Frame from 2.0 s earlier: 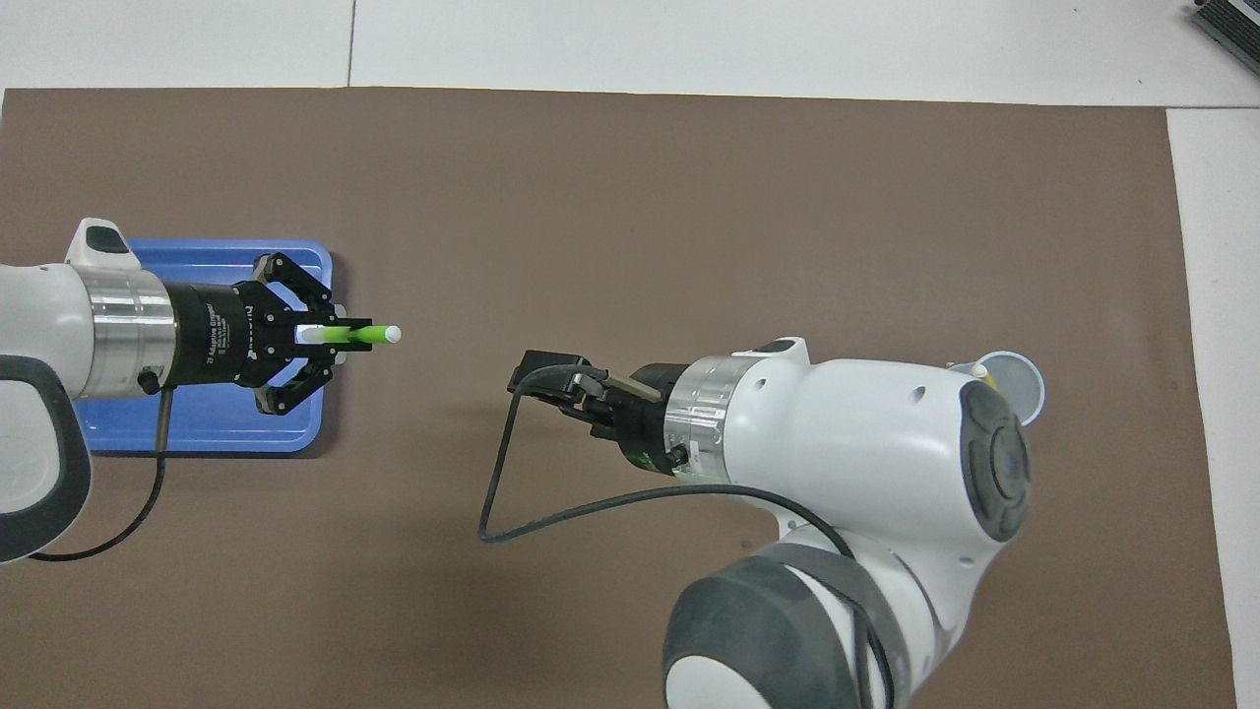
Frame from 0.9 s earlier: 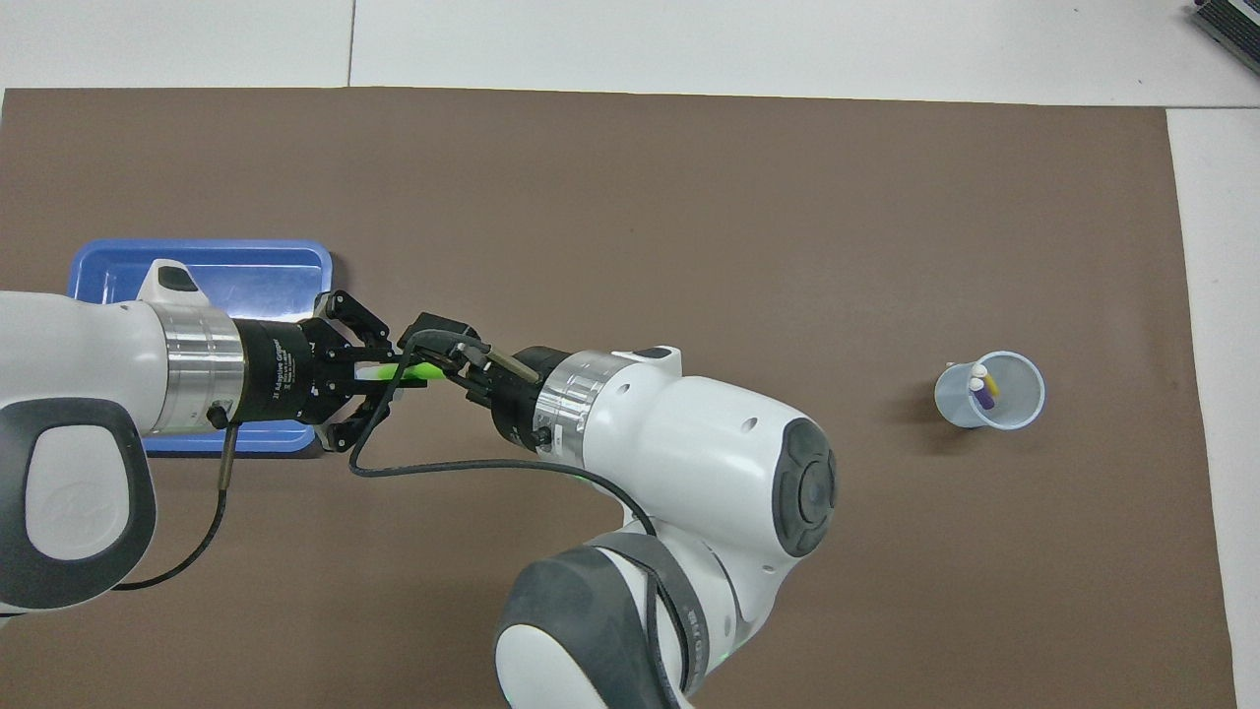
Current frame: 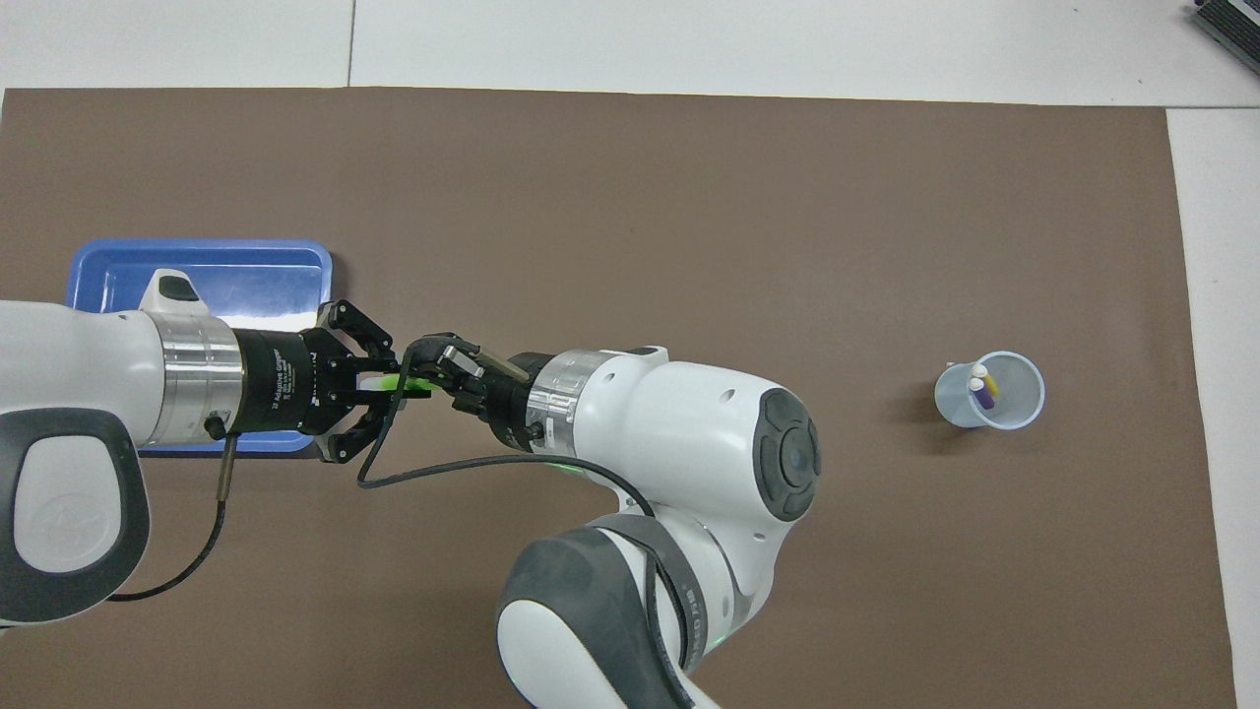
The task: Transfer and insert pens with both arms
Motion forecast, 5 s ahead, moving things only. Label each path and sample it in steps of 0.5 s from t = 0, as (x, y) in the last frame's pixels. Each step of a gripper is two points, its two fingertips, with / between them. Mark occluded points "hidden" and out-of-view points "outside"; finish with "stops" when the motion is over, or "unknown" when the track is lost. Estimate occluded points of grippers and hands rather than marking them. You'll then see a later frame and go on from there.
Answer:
green pen: (407, 384) (407, 386) (407, 386) (407, 386) (445, 384) (631, 403) (883, 420) hidden hidden (980, 394) (980, 396)
robot's left gripper: (421, 370)/(421, 388) (420, 372)/(420, 389) (421, 374)/(421, 391) (421, 374)/(421, 392) (413, 347)/(414, 421) (404, 335)/(402, 431) (337, 374)/(299, 454) (268, 417)/(194, 453) (210, 417)/(126, 433) (199, 382)/(112, 395) (224, 350)/(136, 358)
robot's right gripper: (459, 397)/(413, 364) (460, 404)/(415, 373) (443, 392)/(429, 383) (443, 392)/(429, 383) (470, 386)/(456, 377) (640, 401)/(625, 399) (893, 406)/(878, 414) (1005, 372)/(995, 386) (1011, 361)/(1003, 375) (1021, 359)/(1002, 389) (1040, 349)/(990, 419)

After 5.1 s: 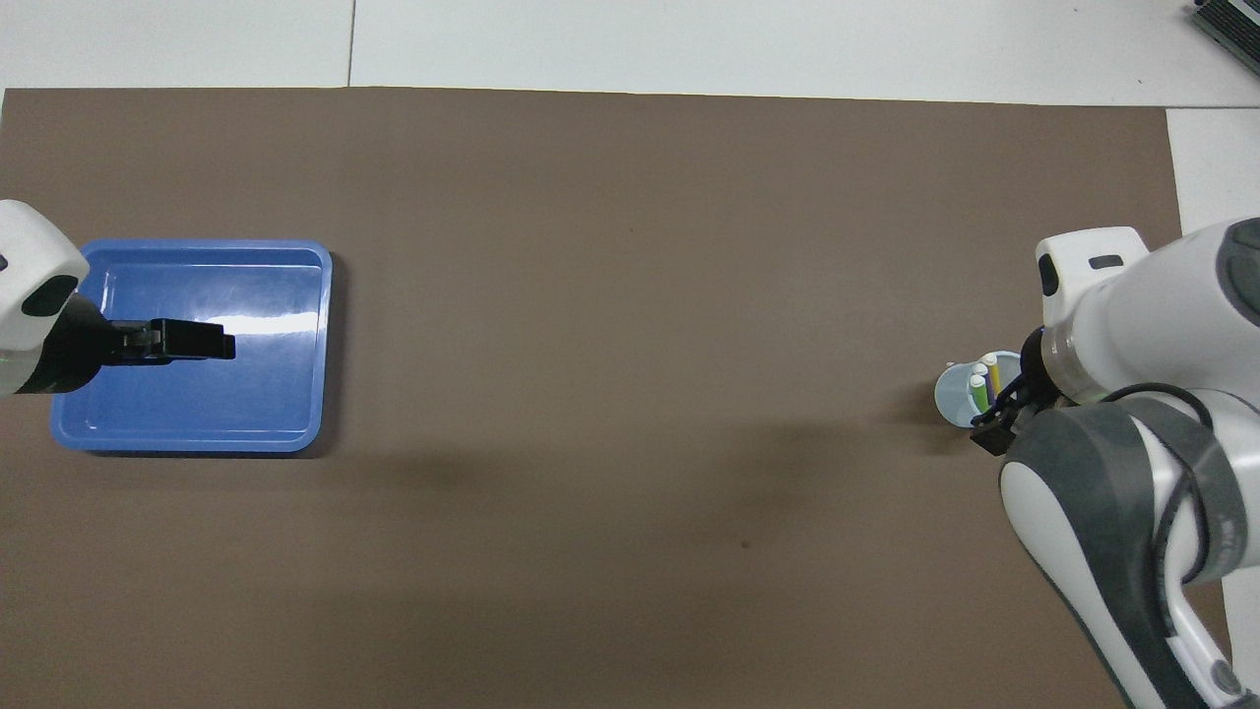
robot's left gripper: (225, 345)/(136, 352) (172, 300)/(69, 300) (136, 298)/(23, 297) (151, 310)/(40, 307) (140, 310)/(28, 308) stops
robot's right gripper: (1040, 352)/(987, 422) (1062, 346)/(976, 404) (1080, 338)/(988, 381) (1188, 320)/(1086, 348) (1244, 311)/(1133, 337) (1201, 305)/(1089, 328) (1192, 304)/(1081, 327) stops

